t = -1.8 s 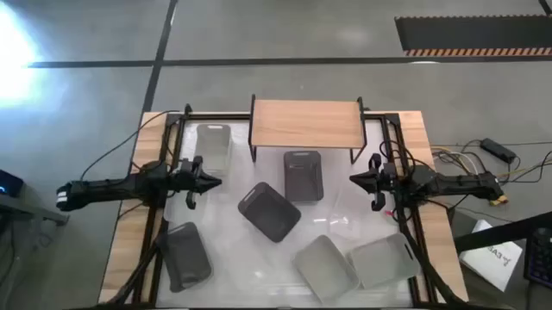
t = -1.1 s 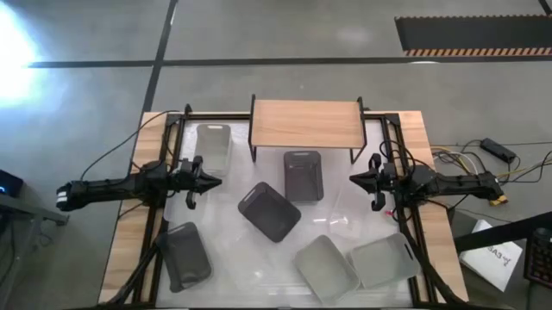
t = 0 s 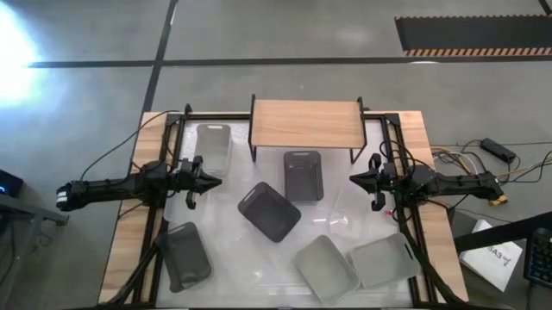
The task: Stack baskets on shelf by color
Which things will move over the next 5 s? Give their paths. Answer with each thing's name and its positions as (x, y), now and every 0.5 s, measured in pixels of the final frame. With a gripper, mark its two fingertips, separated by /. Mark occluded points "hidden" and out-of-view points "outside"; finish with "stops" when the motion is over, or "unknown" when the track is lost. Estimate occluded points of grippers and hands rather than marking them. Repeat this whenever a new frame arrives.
clear plastic basket: (350, 213) (350, 213) (350, 213) (350, 213) (350, 213) (350, 213) (350, 213) (350, 213) (353, 211) (349, 172) (343, 123)
robot's right gripper: (346, 180)/(346, 180) (346, 180)/(346, 180) (350, 200)/(349, 200) (337, 206)/(337, 206) (341, 214)/(341, 206) (350, 217)/(353, 205) (343, 236)/(346, 225) (345, 234)/(346, 230) (350, 230)/(350, 230) (325, 197)/(325, 197) (335, 143)/(335, 143)

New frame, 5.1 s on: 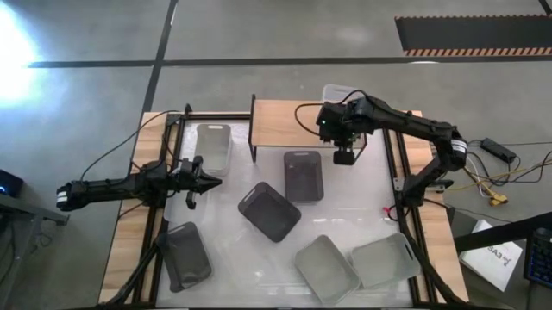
dark gray plastic basket: (304, 177) (304, 177) (304, 177) (304, 177) (304, 177) (304, 177) (304, 177) (310, 179) (333, 183) (343, 186) (347, 187)
robot's right gripper: (338, 141)/(338, 141) (343, 142)/(343, 140) (350, 142)/(352, 133) (349, 165)/(352, 158) (332, 222)/(333, 216) (314, 225)/(314, 212) (317, 206)/(316, 195) (319, 204)/(318, 202) (353, 206)/(353, 205) (354, 219)/(354, 208) (324, 191)/(330, 183)

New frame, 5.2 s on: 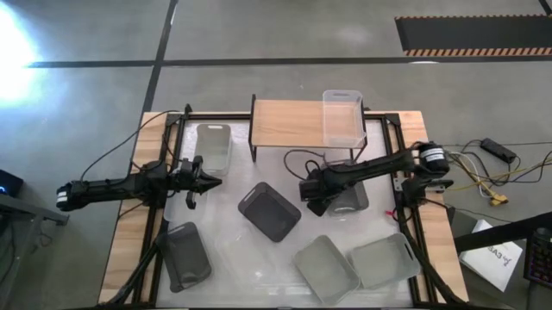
dark gray plastic basket: (347, 187) (330, 188) (335, 190) (335, 187) (319, 175) (304, 164) (297, 139) (302, 112) (304, 115) stops
robot's right gripper: (324, 195)/(330, 187) (326, 205)/(326, 205) (340, 210)/(340, 202) (310, 210)/(317, 201) (321, 212)/(321, 211) (325, 222)/(325, 222) (303, 152)/(303, 152) (308, 136)/(308, 136) (309, 137)/(309, 137) (315, 142)/(316, 135) (315, 165)/(316, 156)

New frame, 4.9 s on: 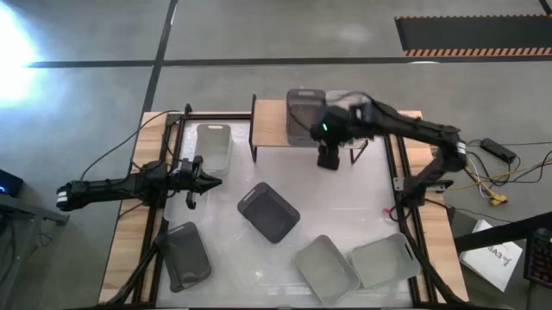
pale gray-green plastic basket: (212, 149) (212, 149) (212, 149) (212, 149) (212, 149) (212, 149) (212, 149) (212, 149) (207, 147) (203, 135) (225, 146)
robot's left gripper: (222, 183)/(222, 183) (222, 183)/(222, 183) (221, 175)/(221, 175) (217, 170)/(217, 170) (251, 170)/(251, 170) (234, 174)/(234, 174) (209, 148)/(216, 153) (223, 141)/(233, 145) (225, 151)/(227, 152) (210, 133)/(210, 133) (226, 152)/(226, 152)
robot's right gripper: (318, 150)/(320, 141) (310, 227)/(309, 219) (325, 242)/(324, 237) (344, 241)/(343, 238) (344, 239)/(343, 236) (350, 241)/(350, 238) stops

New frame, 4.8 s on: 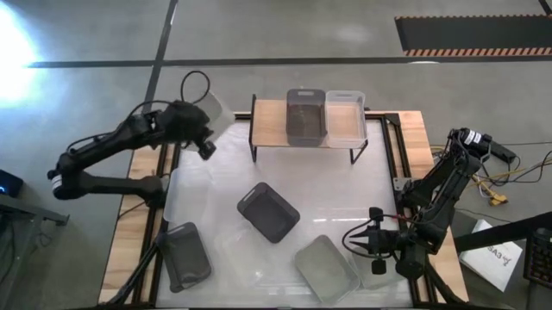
clear plastic basket: (346, 120) (346, 120) (346, 120) (346, 120) (346, 120) (346, 120) (346, 120) (346, 120) (348, 120) (353, 120) (357, 120)
dark gray plastic basket: (306, 117) (306, 117) (306, 117) (306, 117) (306, 117) (306, 117) (306, 117) (306, 117) (309, 117) (314, 117) (319, 117)
pale gray-green plastic basket: (205, 121) (254, 185) (285, 202) (284, 203) (277, 200) (265, 184) (264, 144) (267, 122) (270, 122) (275, 121) (281, 120)
wooden shelf with black metal frame: (307, 127) (307, 127) (307, 127) (307, 127) (307, 127) (307, 127) (307, 127) (307, 127) (310, 127) (314, 127) (319, 127)
robot's left gripper: (213, 132)/(213, 132) (246, 204)/(246, 204) (273, 224)/(273, 224) (274, 226)/(274, 226) (269, 216)/(269, 216) (244, 178)/(244, 190) (223, 157)/(229, 167) (216, 141)/(225, 148) (216, 128)/(222, 132) (238, 114)/(239, 115) (260, 118)/(260, 118)
robot's right gripper: (350, 242)/(350, 239) (349, 239)/(349, 236) (332, 252)/(329, 242) (315, 227)/(309, 218) (306, 225)/(306, 225) (288, 213)/(288, 213) (269, 162)/(269, 162) (272, 146)/(272, 146) stops

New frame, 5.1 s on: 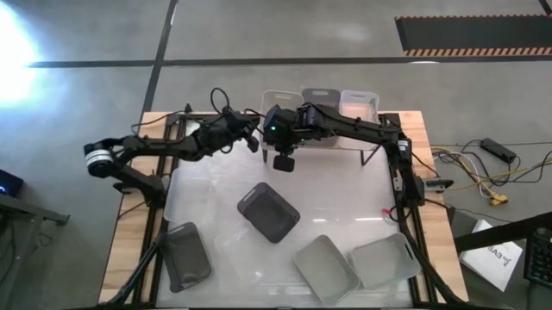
pale gray-green plastic basket: (282, 120) (295, 148) (307, 176) (306, 178) (296, 162) (289, 152) (286, 150) (285, 150) (285, 150) (285, 149) (285, 144)
robot's left gripper: (260, 118)/(260, 118) (238, 118)/(238, 118) (233, 148)/(233, 148) (242, 169)/(242, 169) (243, 172)/(243, 172) (243, 172)/(243, 172) (244, 172)/(244, 173) (245, 174)/(245, 175) (245, 176)/(245, 177) stops
robot's right gripper: (277, 145)/(277, 145) (280, 158)/(280, 157) (316, 211)/(316, 211) (314, 203)/(314, 203) (295, 187)/(295, 187) (286, 175)/(286, 175) (282, 176)/(282, 169) (279, 179)/(279, 174) (296, 180)/(296, 175) (291, 180)/(291, 176) (289, 173)/(289, 173)

